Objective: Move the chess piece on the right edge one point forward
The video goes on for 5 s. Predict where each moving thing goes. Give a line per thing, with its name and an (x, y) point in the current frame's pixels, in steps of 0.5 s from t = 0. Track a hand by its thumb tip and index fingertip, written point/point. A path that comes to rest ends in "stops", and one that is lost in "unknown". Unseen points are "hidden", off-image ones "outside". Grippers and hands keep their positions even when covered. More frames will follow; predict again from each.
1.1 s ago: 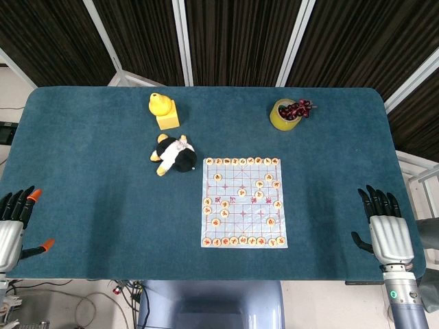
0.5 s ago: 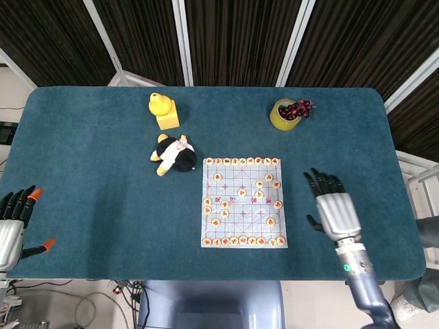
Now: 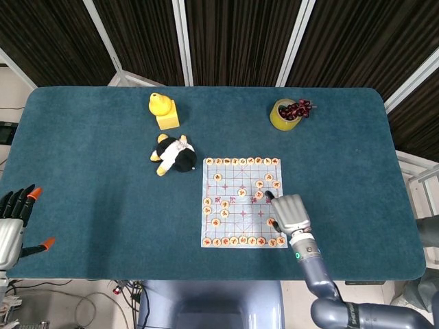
round cream chess piece with red character: hidden hidden (278, 204) (278, 204) (278, 204) (277, 205) (277, 201) (277, 195) stops
right robot hand with black fingers: (273, 223)/(266, 193) (272, 214)/(267, 190) (276, 213)/(273, 192) (276, 210)/(275, 195) (277, 209)/(276, 198) (277, 209)/(277, 200) (277, 205)/(277, 196) (277, 199)/(277, 190) (277, 199)/(277, 190) (278, 199)/(278, 189) (282, 199)/(282, 183)

